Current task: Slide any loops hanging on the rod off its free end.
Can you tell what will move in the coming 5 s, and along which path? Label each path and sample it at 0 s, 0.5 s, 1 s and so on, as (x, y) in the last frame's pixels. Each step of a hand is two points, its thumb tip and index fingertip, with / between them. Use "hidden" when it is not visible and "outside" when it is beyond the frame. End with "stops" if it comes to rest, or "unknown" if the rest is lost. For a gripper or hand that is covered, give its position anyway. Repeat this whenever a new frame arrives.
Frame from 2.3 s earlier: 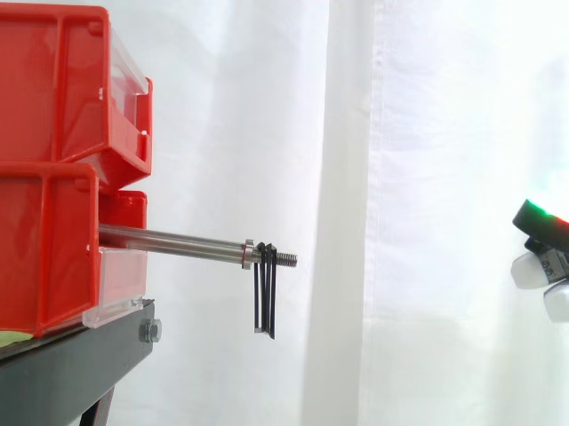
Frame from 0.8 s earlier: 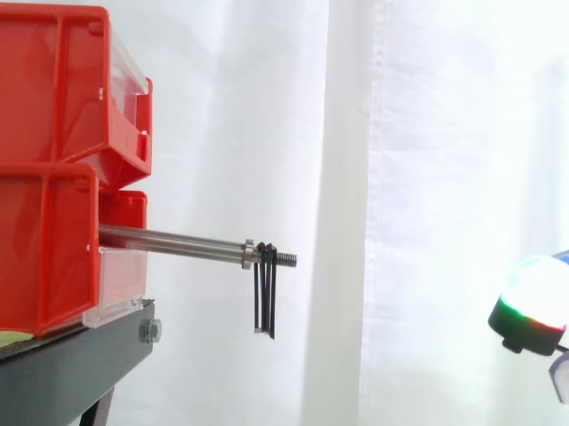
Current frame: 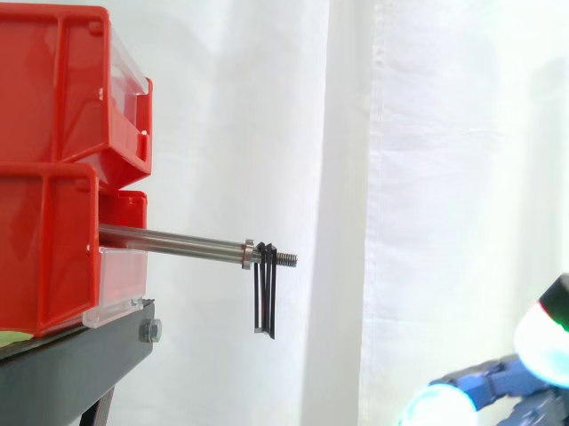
robot hand with glowing fingertips: (535, 348)/(445, 408) (434, 363)/(352, 415) (333, 377)/(260, 422) (279, 372)/(207, 413) (290, 378)/(218, 412) (298, 397)/(230, 420) (302, 375)/(236, 394) (309, 332)/(241, 354) (307, 329)/(241, 349) (305, 329)/(240, 347) (303, 327)/(238, 344)

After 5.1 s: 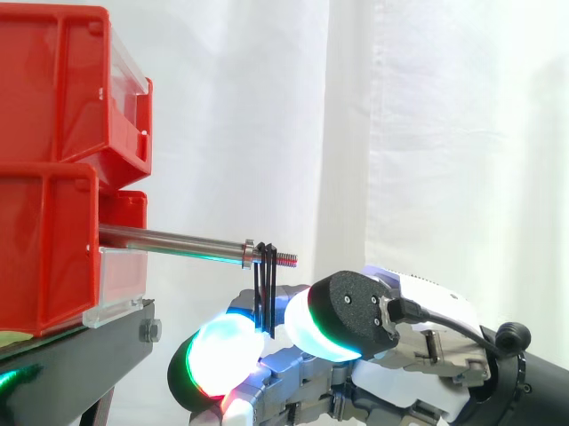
black rectangular rubber loop: (260, 288) (260, 288) (259, 288) (265, 286) (267, 250) (279, 315) (294, 327) (322, 344) (342, 361) (365, 348) (388, 331)
black rectangular rubber loop: (266, 288) (266, 288) (265, 288) (269, 287) (271, 250) (283, 315) (298, 327) (326, 343) (347, 356) (371, 341) (393, 325)
black rectangular rubber loop: (271, 291) (271, 291) (271, 290) (275, 289) (276, 252) (288, 318) (303, 328) (331, 342) (352, 352) (376, 336) (397, 320)
steel rod with threaded end: (193, 247) (193, 247) (193, 247) (193, 246) (184, 232) (199, 259) (204, 266) stops
robot hand with glowing fingertips: (303, 327)/(237, 343) (304, 304)/(236, 319) (292, 307)/(244, 316) (289, 306)/(250, 311) (288, 266)/(254, 274) (300, 334)/(269, 345) (317, 341)/(288, 355) (344, 351)/(318, 366) (378, 355)/(347, 372) (407, 328)/(375, 354) (413, 307)/(395, 337)

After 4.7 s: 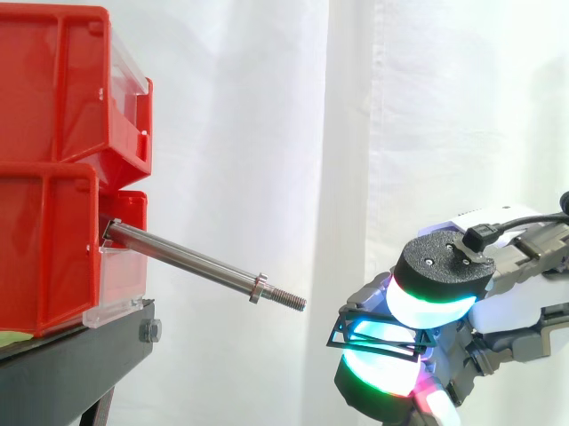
black rectangular rubber loop: (378, 338) (391, 329) (391, 332) (392, 334) (394, 333) (397, 335) (400, 340) (400, 335) (403, 338) (407, 335) (412, 319)
black rectangular rubber loop: (385, 330) (396, 324) (398, 326) (401, 328) (404, 329) (410, 336) (414, 356) (419, 353) (425, 355) hidden hidden
black rectangular rubber loop: (389, 326) (400, 319) (401, 321) (402, 322) (404, 322) (406, 323) (406, 324) (406, 323) (411, 323) (414, 317) (413, 308)
robot hand with glowing fingertips: (417, 314)/(387, 344) (413, 303)/(397, 335) (416, 299)/(396, 335) (409, 306)/(396, 336) (406, 301)/(397, 335) (410, 301)/(398, 335) (415, 305)/(398, 334) (410, 294)/(397, 330) (416, 300)/(402, 330) (427, 310)/(404, 331) (420, 304)/(404, 333)

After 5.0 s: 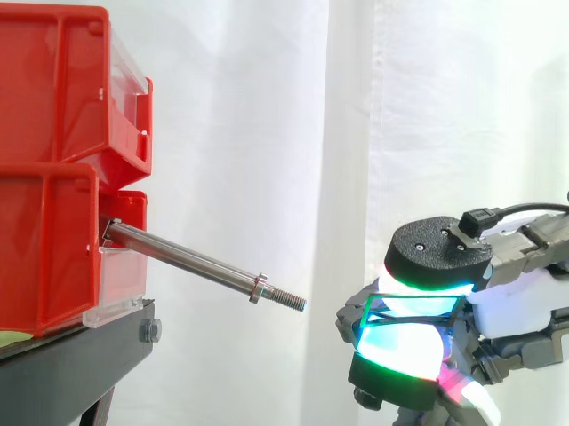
black rectangular rubber loop: (413, 318) (413, 321) (416, 324) (417, 326) (421, 331) (422, 329) (422, 330) (421, 331) (421, 331) (419, 328) (419, 325)

